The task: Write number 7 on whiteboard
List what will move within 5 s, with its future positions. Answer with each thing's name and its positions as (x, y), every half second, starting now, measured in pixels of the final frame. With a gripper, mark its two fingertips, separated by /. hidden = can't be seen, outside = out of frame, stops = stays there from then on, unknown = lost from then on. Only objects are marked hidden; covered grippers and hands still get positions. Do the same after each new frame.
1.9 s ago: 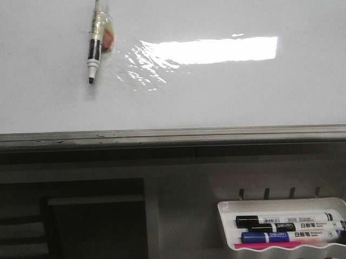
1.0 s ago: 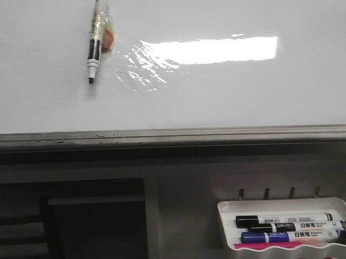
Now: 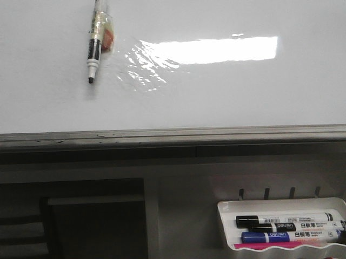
black whiteboard marker with taped red magnet: (97, 37) (97, 37) (97, 37) (97, 37) (97, 37) (97, 37) (97, 37) (141, 42) (177, 53) (207, 68) (214, 72)
left gripper: outside outside outside outside outside (116, 46)/(73, 53) (104, 56)/(85, 55) (144, 67)/(126, 59) (171, 86)/(153, 73) (191, 110)/(172, 93) (197, 111)/(143, 110)
right gripper: outside outside outside outside outside outside outside (342, 13)/(345, 38) (300, 17)/(313, 49) (230, 23)/(257, 69) (222, 32)/(245, 56)

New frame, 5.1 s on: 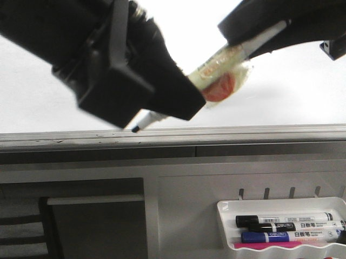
black whiteboard marker with taped red magnet: (215, 72) (237, 58) (240, 3) (226, 15) (236, 18) (256, 34) (239, 65) (244, 37) (237, 39) (188, 35) (130, 29)
left gripper: (197, 110)/(135, 113) outside outside outside outside outside outside (157, 30)/(137, 10) (214, 71)/(188, 21) (184, 69)/(158, 27) (133, 56)/(109, 32)
right gripper: (223, 35)/(244, 52) (245, 27)/(263, 40) outside (237, 0)/(248, 7) (245, 2)/(257, 10) (267, 15)/(279, 25) (253, 40)/(267, 53) (262, 4)/(279, 18) (252, 4)/(271, 18) outside outside

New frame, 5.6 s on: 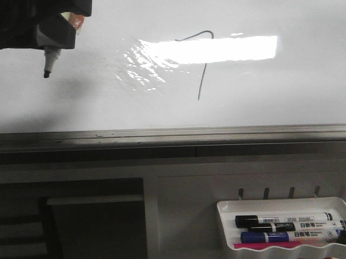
black whiteboard marker with taped red magnet: (59, 23) (83, 37) (108, 44) (114, 46) stops
left gripper: (71, 40)/(50, 39) (92, 55)/(73, 55) (117, 63)/(100, 63) (118, 28)/(75, 31) (115, 0)/(52, 6) outside outside outside outside outside outside

